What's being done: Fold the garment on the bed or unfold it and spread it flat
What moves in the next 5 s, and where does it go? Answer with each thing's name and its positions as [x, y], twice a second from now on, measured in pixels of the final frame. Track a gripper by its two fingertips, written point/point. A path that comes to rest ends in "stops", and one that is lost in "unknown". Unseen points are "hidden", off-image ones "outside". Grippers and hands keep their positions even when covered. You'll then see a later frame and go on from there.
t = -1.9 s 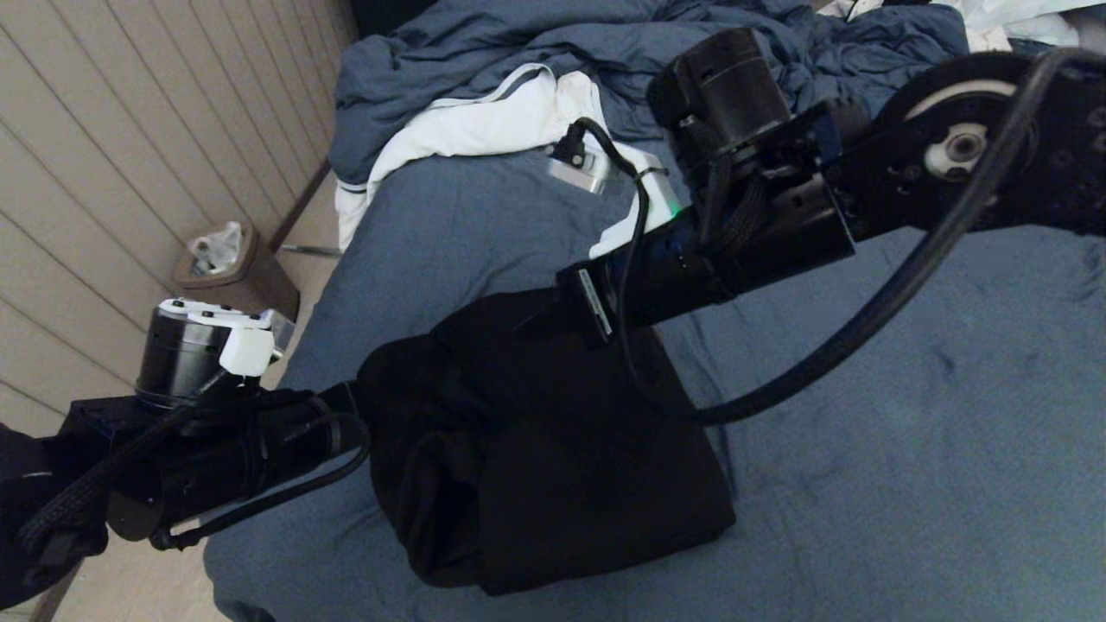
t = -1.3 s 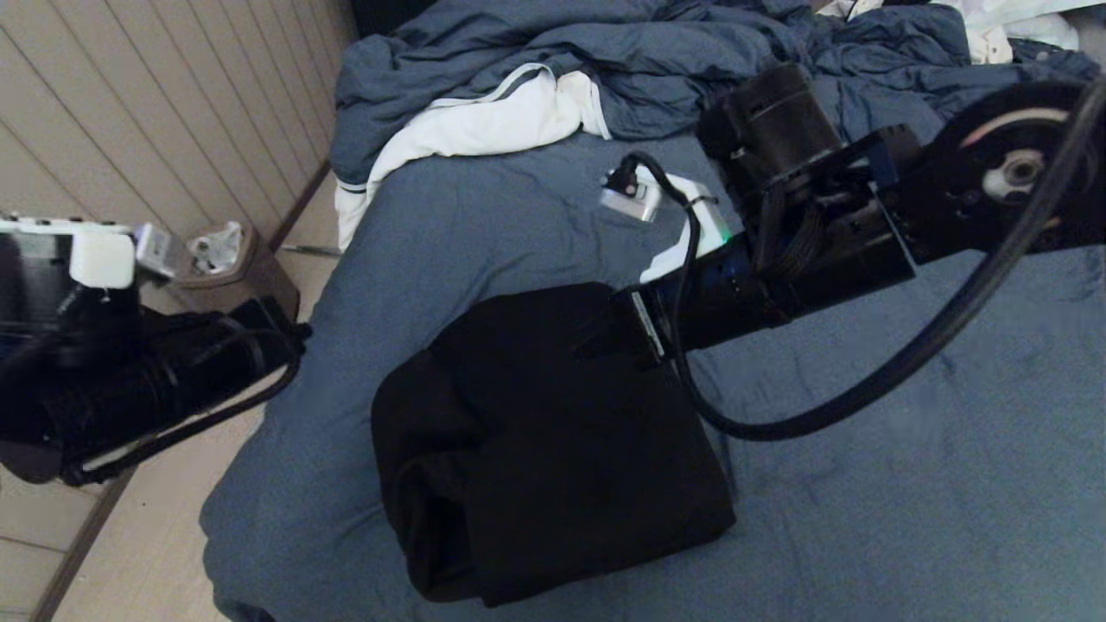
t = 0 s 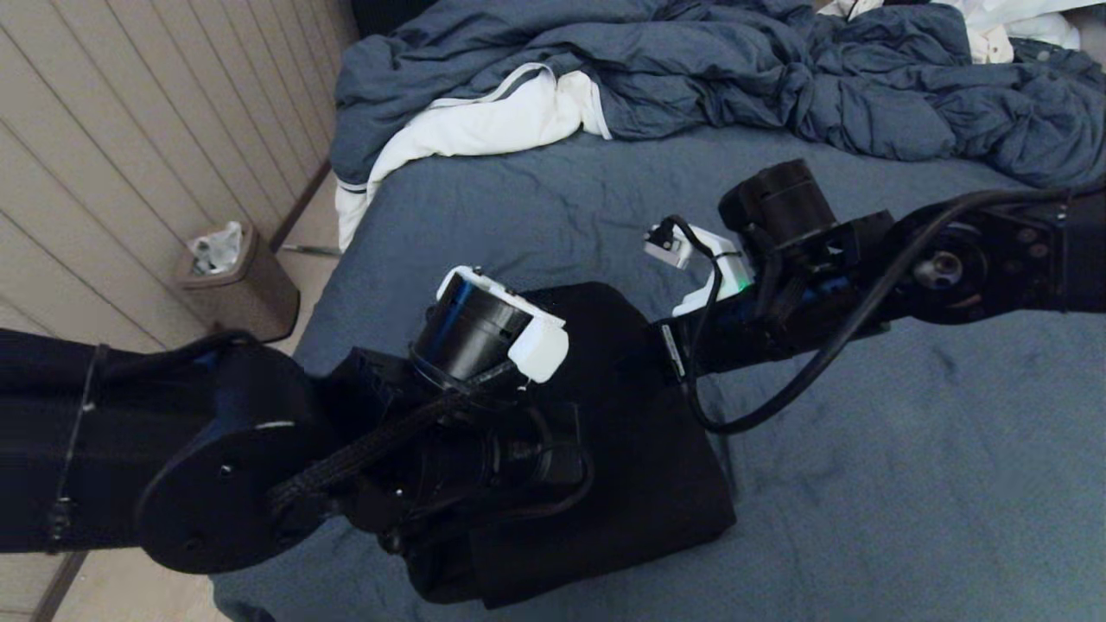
robot's left gripper: [568, 428]/[570, 428] [552, 473]/[554, 473] [527, 481]/[529, 481] [504, 442]/[505, 442] [350, 353]/[352, 353] [84, 449]/[87, 449] outside outside outside outside outside
robot's right gripper: [628, 365]/[630, 365] [630, 380]/[632, 380] [635, 390]/[636, 389] [642, 366]/[644, 366] [728, 281]/[730, 281] [1001, 386]/[1003, 385] outside outside outside outside outside

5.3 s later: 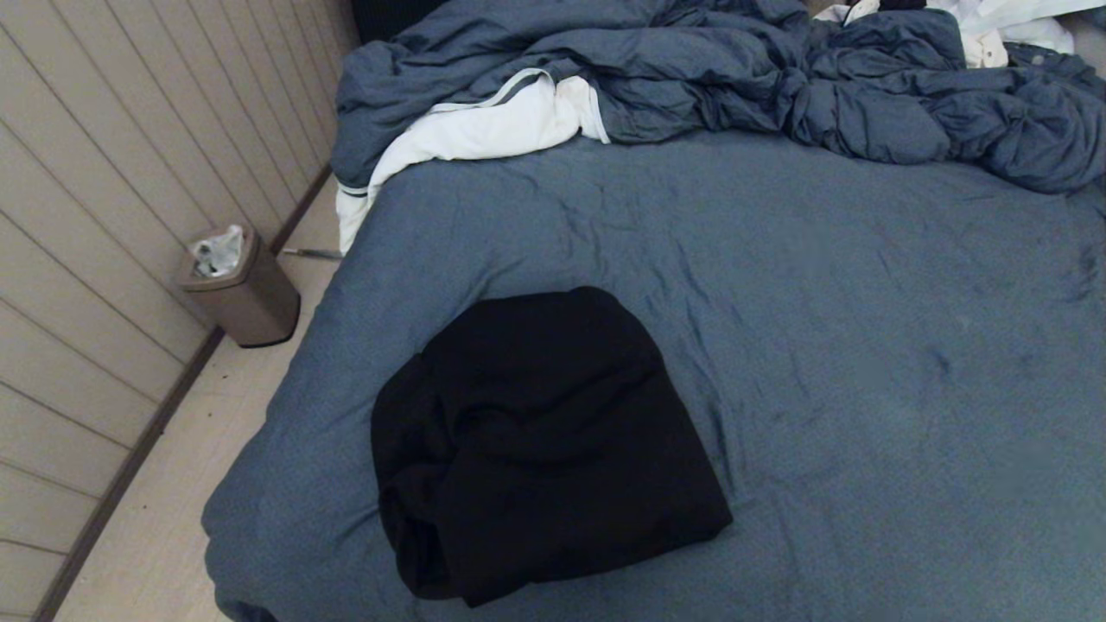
robot's right gripper: outside outside outside outside outside [857, 147]/[860, 147] [606, 313]/[616, 309] [510, 417]/[571, 372] [497, 470]/[569, 396] [492, 482]/[560, 410] [503, 478]/[568, 412]

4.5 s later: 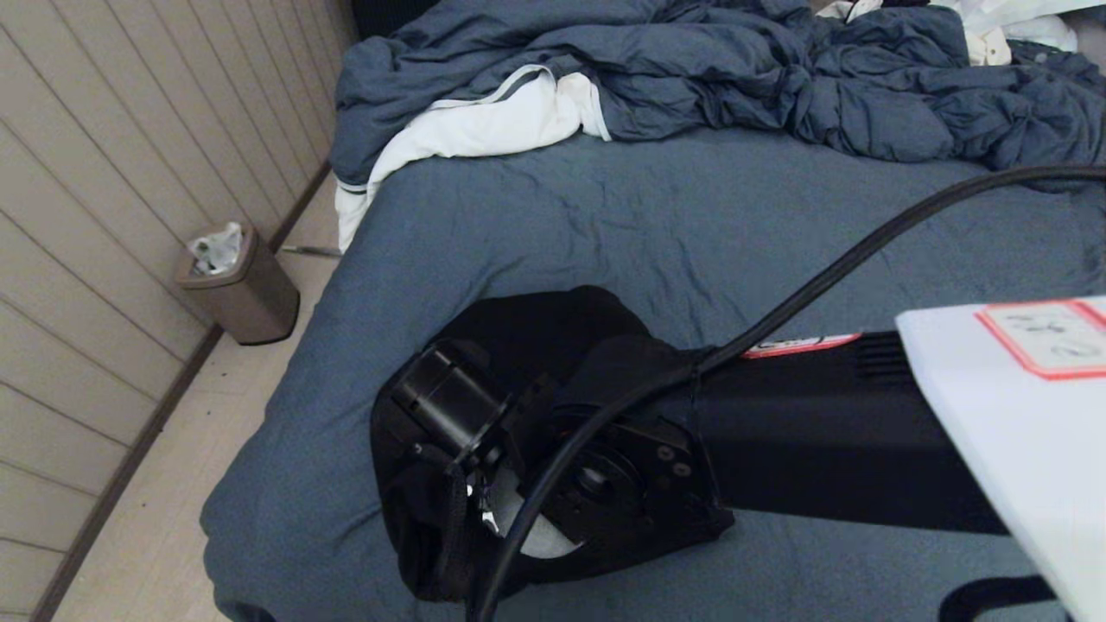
black hoodie: [541, 447] [541, 446] [541, 446] [541, 446] [541, 444] [546, 436] [574, 409] [622, 379] [649, 383] [675, 386] [697, 387]
robot's right gripper: [493, 481]/[561, 410] [502, 478]/[568, 412] [500, 471]/[565, 407] [503, 472]/[569, 407] [516, 459]/[556, 419] [539, 426]/[544, 422] [578, 345]/[583, 342] [731, 260]/[737, 258] [825, 297]/[832, 296] [843, 350]/[848, 350] [864, 369]/[898, 379]

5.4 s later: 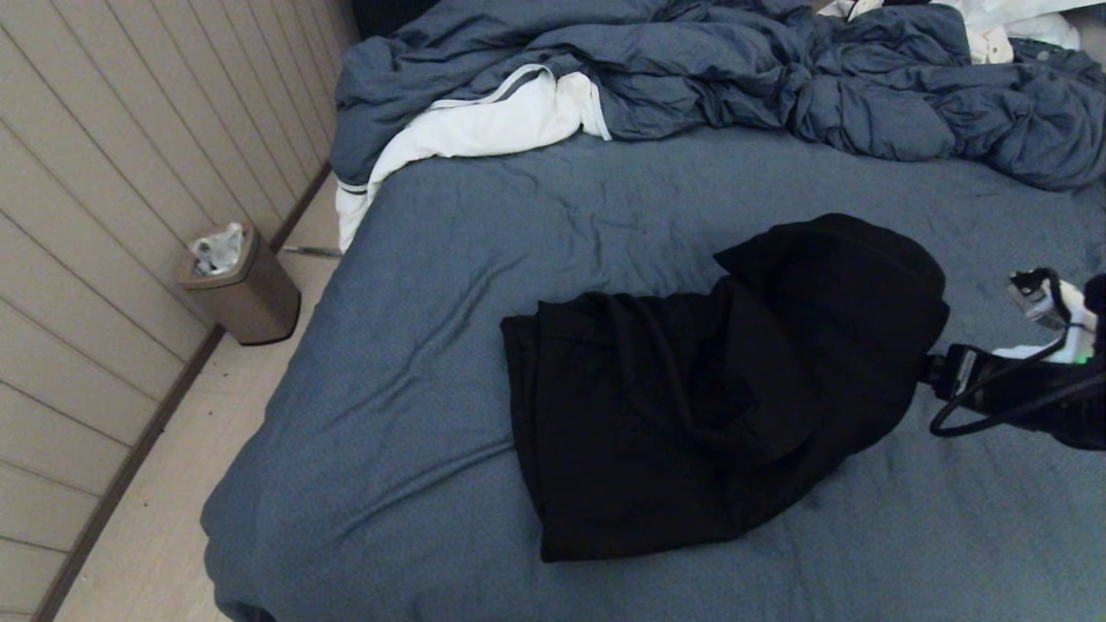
black hoodie: [715, 389] [727, 389] [734, 392] [736, 395] [737, 400] stops
robot's left gripper: outside outside outside outside outside outside outside outside [147, 416]/[149, 416] [399, 398]/[401, 398] [491, 404]/[493, 404]
robot's right gripper: [887, 361]/[942, 381] [1024, 267]/[1062, 283] [1024, 241]/[1026, 242] [873, 264]/[876, 265] [853, 323]/[855, 323] [921, 382]/[923, 383] [941, 349]/[944, 350] [926, 332]/[928, 333] [867, 331]/[869, 332] [831, 345]/[833, 346] [794, 343]/[797, 343]

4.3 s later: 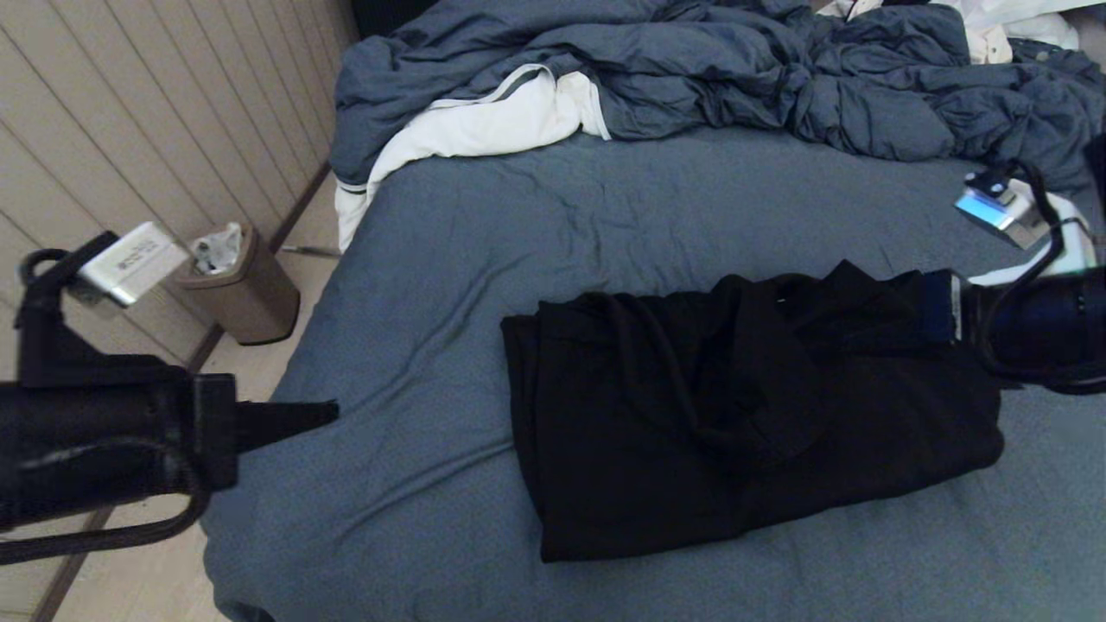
robot's left gripper: [336, 405]/[338, 405] [471, 396]/[473, 396] [522, 399]/[523, 399] [639, 371]/[641, 371] [693, 416]/[763, 428] [698, 415]/[805, 448] [722, 396]/[839, 445] [723, 395]/[820, 432] [756, 402]/[762, 404] [699, 260]/[704, 260] [643, 234]/[648, 234]
robot's right gripper: [849, 342]/[851, 343] [797, 344]/[800, 345] [797, 345]/[799, 346] [836, 333]/[838, 333] [897, 323]/[899, 324] [903, 324]/[904, 325] [901, 323]/[903, 325] [900, 323]/[902, 324] [902, 320]/[904, 322] [907, 320]/[909, 321] [869, 384]/[871, 385]

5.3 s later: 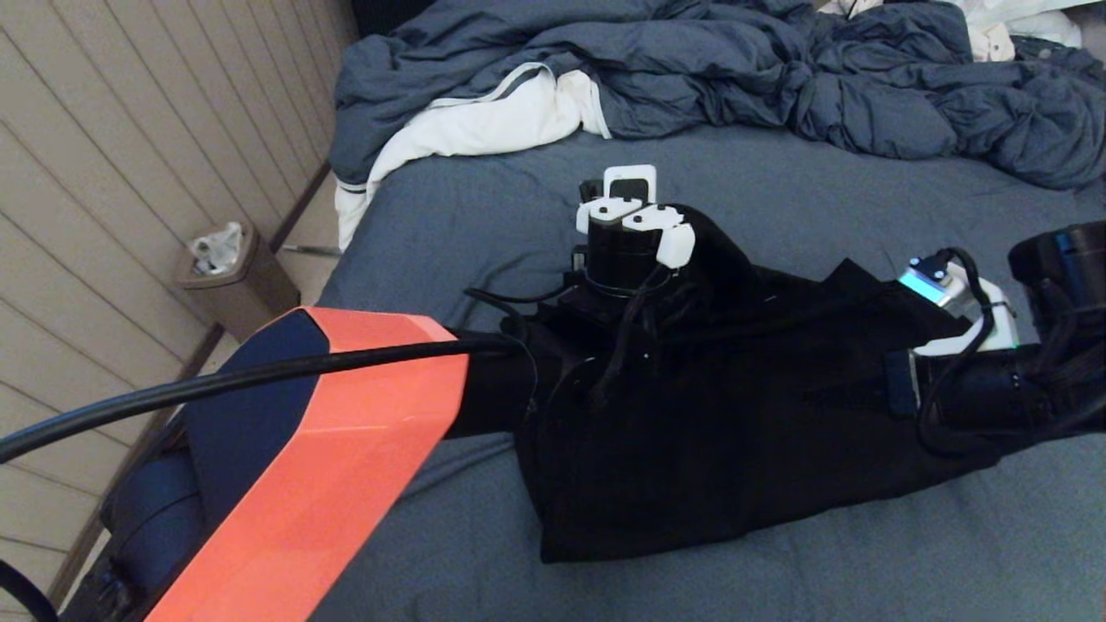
robot's left gripper: [639, 233]/[644, 232] [611, 226]/[664, 224] [601, 213]/[682, 209] [582, 183]/[679, 170] [499, 171]/[608, 152] [428, 220]/[545, 201] [430, 233]/[549, 216] [433, 239]/[550, 224] [456, 259]/[560, 248] [472, 307]/[551, 270] [517, 290]/[548, 273]
robot's right gripper: [817, 395]/[818, 396] [812, 396]/[814, 397] [730, 367]/[731, 367] [675, 322]/[677, 322] [617, 293]/[618, 294] [630, 266]/[632, 266] [717, 234]/[719, 234] [752, 214]/[755, 214] [802, 219]/[804, 220] [837, 217]/[839, 218] [825, 209]/[827, 210]

